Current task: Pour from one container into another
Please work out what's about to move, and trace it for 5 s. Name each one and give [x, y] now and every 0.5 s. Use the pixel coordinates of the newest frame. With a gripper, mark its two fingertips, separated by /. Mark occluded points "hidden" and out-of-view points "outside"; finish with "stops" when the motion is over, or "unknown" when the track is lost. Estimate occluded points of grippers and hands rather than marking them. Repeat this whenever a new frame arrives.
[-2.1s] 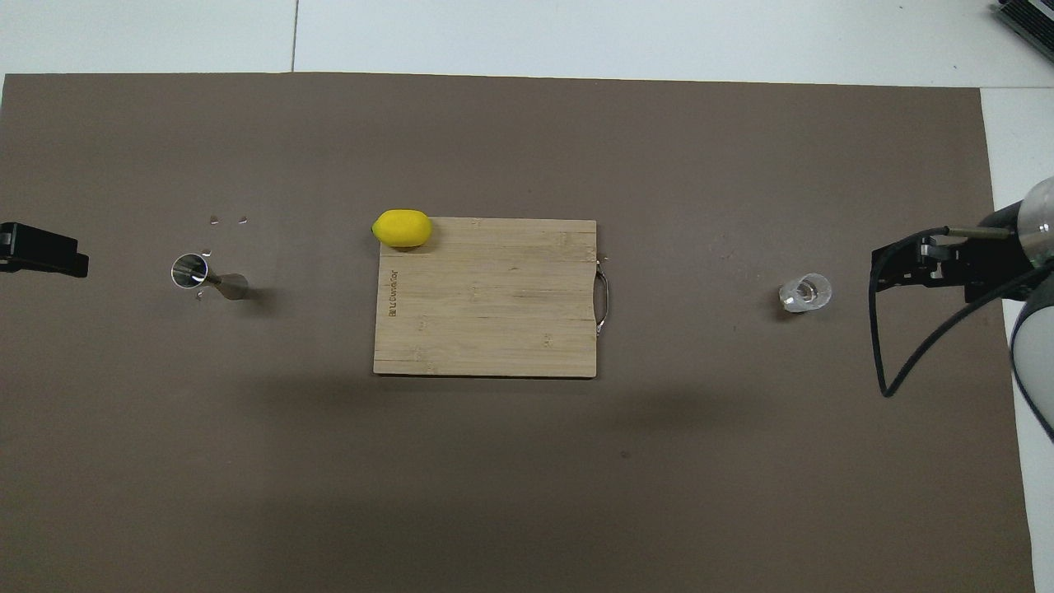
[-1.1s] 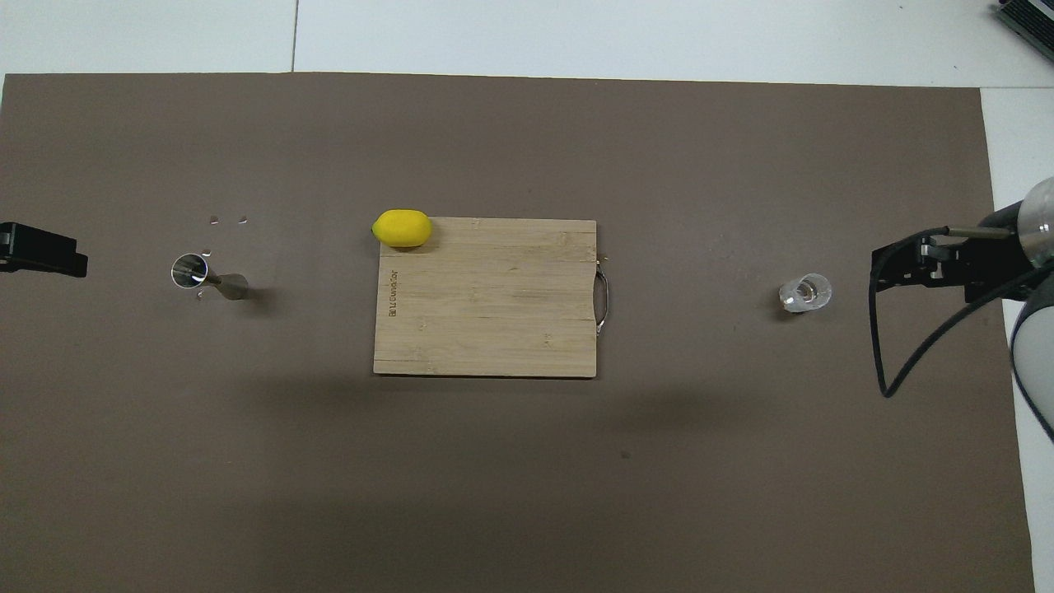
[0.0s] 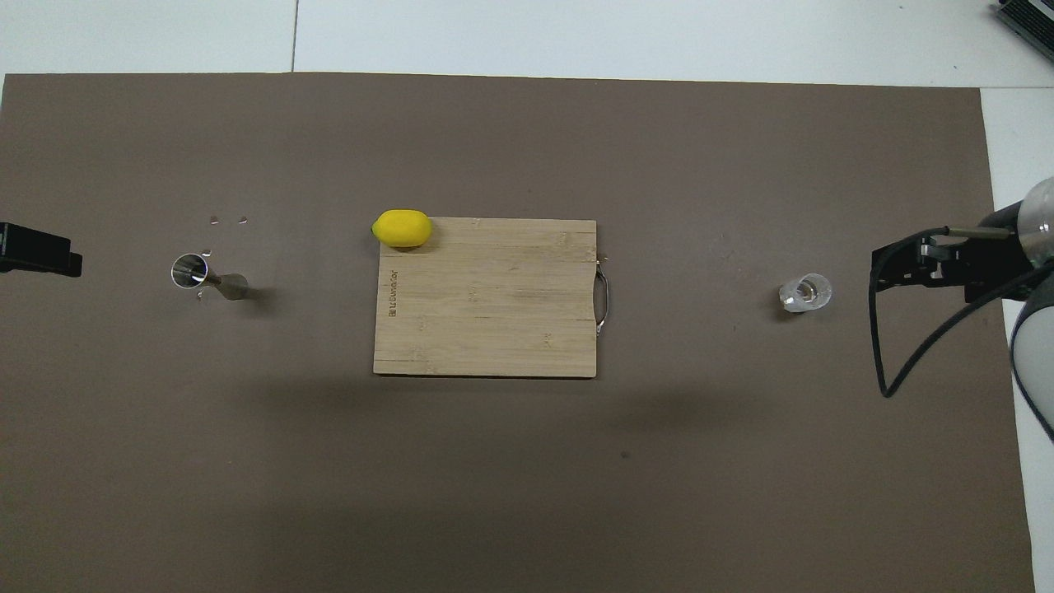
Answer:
robot's left gripper: [69, 264]/outside [69, 253]/outside [91, 248]/[3, 251] [113, 251]/[31, 253] [128, 255]/[49, 258] [137, 262]/[60, 264] [152, 261]/[75, 261] [163, 245]/[99, 258] [148, 256]/[94, 244] [153, 259]/[111, 232] [145, 273]/[129, 238]

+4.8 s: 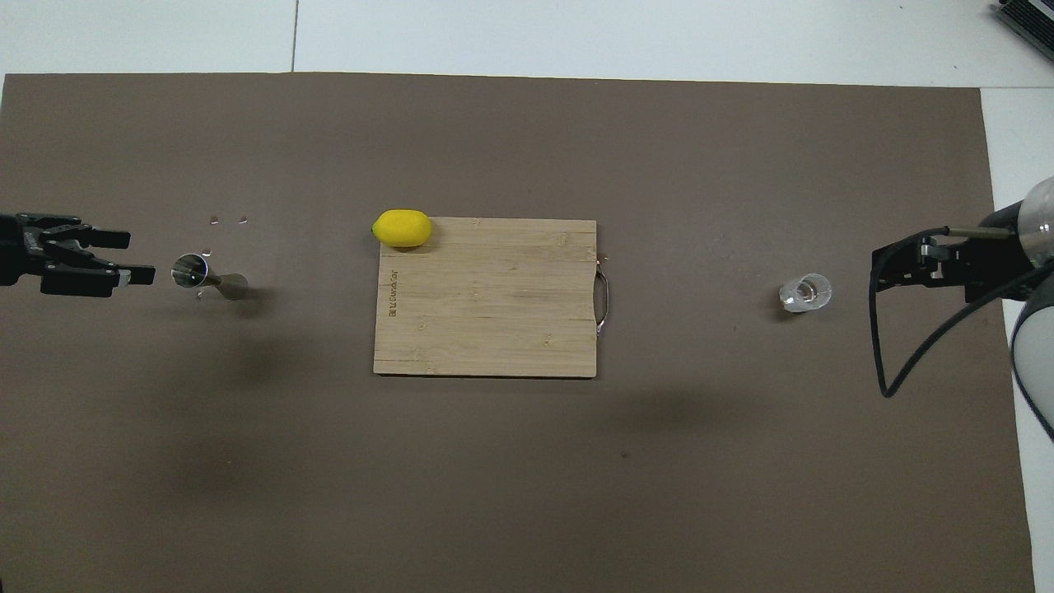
robot's left gripper: [149, 271]/[124, 239] [154, 277]/[149, 229] [159, 283]/[165, 230] [159, 288]/[169, 231] [178, 301]/[189, 243] [188, 295]/[191, 233] [187, 298]/[189, 237] [190, 297]/[191, 237] stops

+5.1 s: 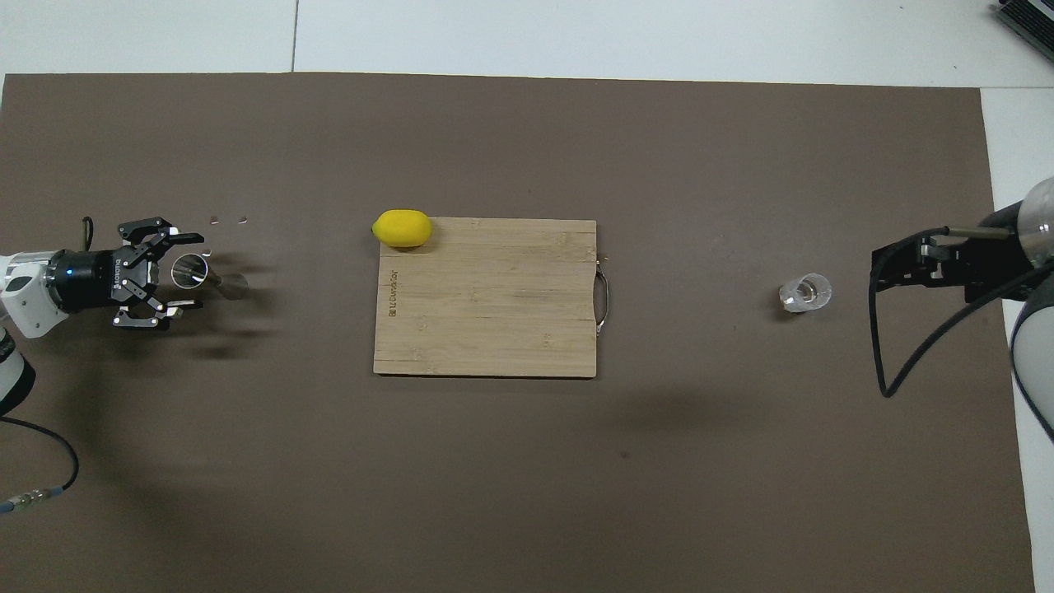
robot's left gripper: [197, 300]/[198, 239] [198, 301]/[199, 240] [201, 305]/[203, 244] [200, 305]/[202, 244] [203, 302]/[205, 247] [207, 295]/[208, 252] [208, 291]/[209, 256] stops

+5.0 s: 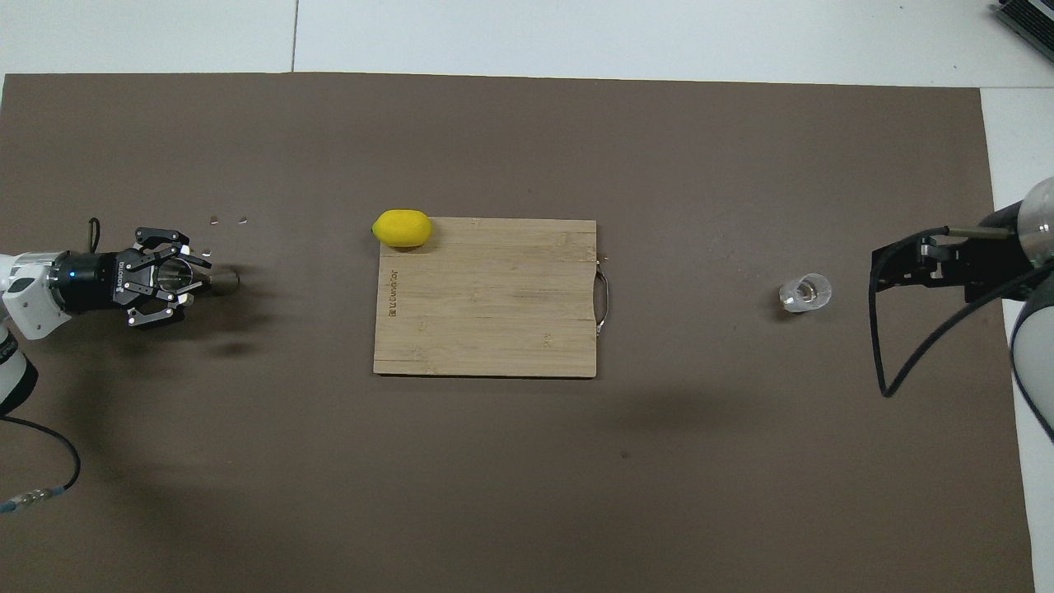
steel jigger: [199, 277] [201, 275] [199, 277] [199, 274] [233, 267] [326, 263] [399, 261] [479, 264] [508, 271] stops
robot's left gripper: [210, 284]/[211, 263] [213, 280]/[214, 264] [212, 278]/[213, 263] [218, 273]/[220, 258] [261, 271]/[263, 255] [351, 260]/[351, 243] [451, 255]/[448, 240] [527, 254]/[522, 238] [546, 263]/[541, 248] stops

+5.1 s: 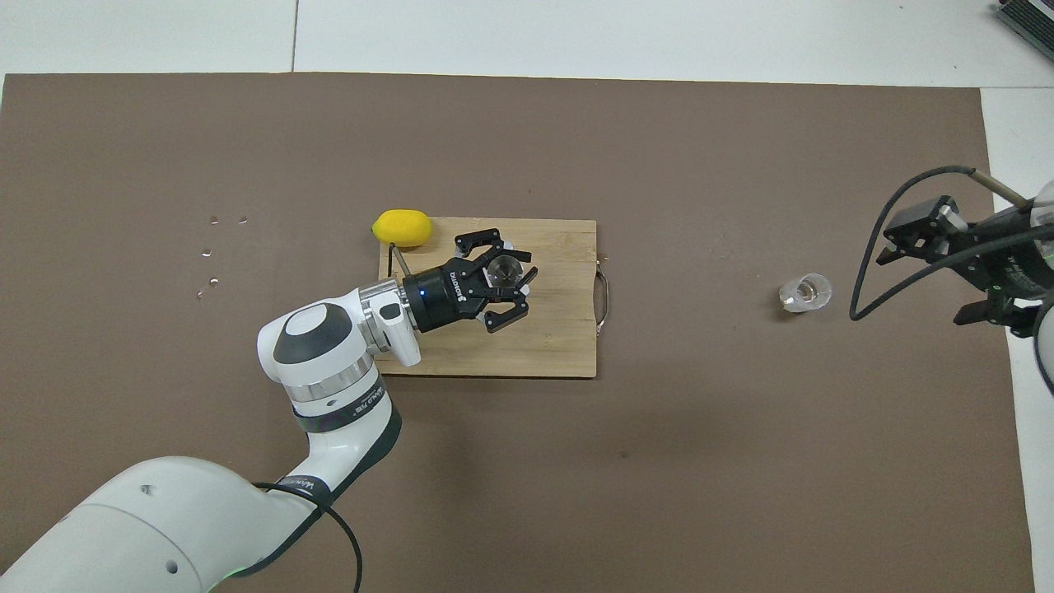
small clear glass: [805, 293] [805, 293] [805, 293] [805, 293] [805, 293] [805, 293] [805, 293] [806, 291] [806, 280] [787, 261] [726, 249]
robot's left gripper: [542, 264]/[536, 250] [541, 264]/[535, 250] [538, 265]/[527, 241] [527, 275]/[500, 220] [517, 269]/[489, 216] [491, 267]/[464, 214] [499, 275]/[472, 221] [509, 295]/[485, 241] [502, 319]/[482, 263] [452, 320]/[434, 262] [364, 331]/[352, 270]
robot's right gripper: [960, 312]/[885, 259] [935, 324]/[897, 255] [911, 322]/[890, 259] [868, 314]/[850, 257] [833, 312]/[816, 259] [818, 324]/[799, 272] [806, 320]/[788, 269] [798, 310]/[788, 280] [806, 299]/[796, 269] [781, 281]/[772, 249] [720, 269]/[714, 237]

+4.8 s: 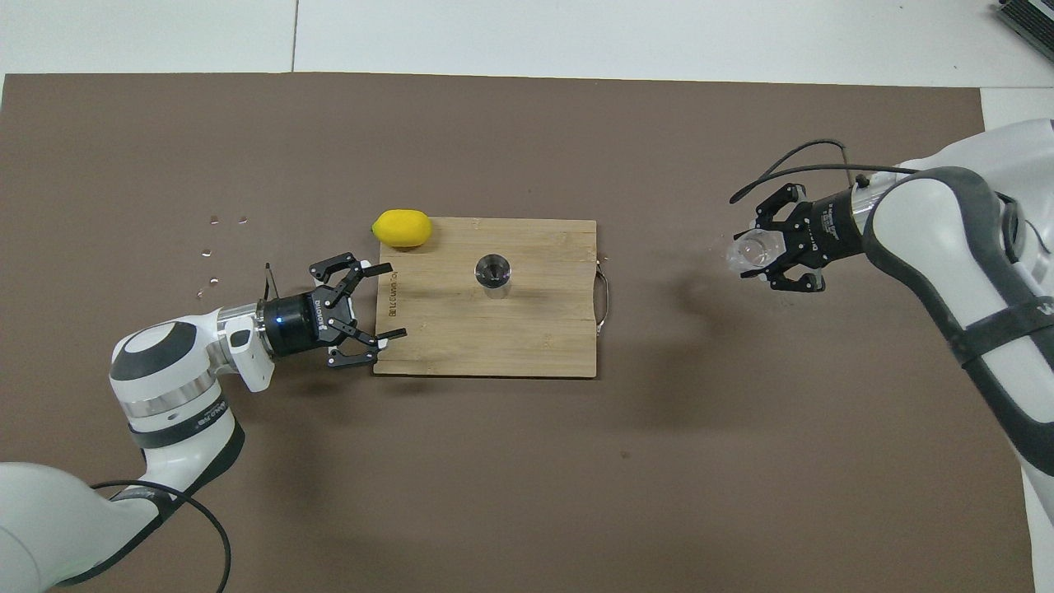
small clear glass: [754, 250] [661, 245] [597, 226] [568, 209] [543, 226] [524, 254] [517, 269] [517, 272] hidden hidden hidden
robot's left gripper: [394, 327]/[381, 267] [296, 335]/[287, 271] [207, 334]/[206, 267] [140, 316]/[143, 247] [86, 316]/[94, 243] [59, 294]/[76, 217] [114, 277]/[130, 192] [187, 274]/[169, 186] [209, 280]/[149, 212] [182, 283]/[109, 230] [97, 287]/[15, 249]
robot's right gripper: [740, 271]/[734, 239] [668, 262]/[664, 229] [589, 254]/[589, 219] [558, 237]/[560, 201] [553, 249]/[551, 213] [537, 262]/[531, 227] [540, 280]/[531, 246] [542, 278]/[531, 245] [544, 271]/[530, 239] stops

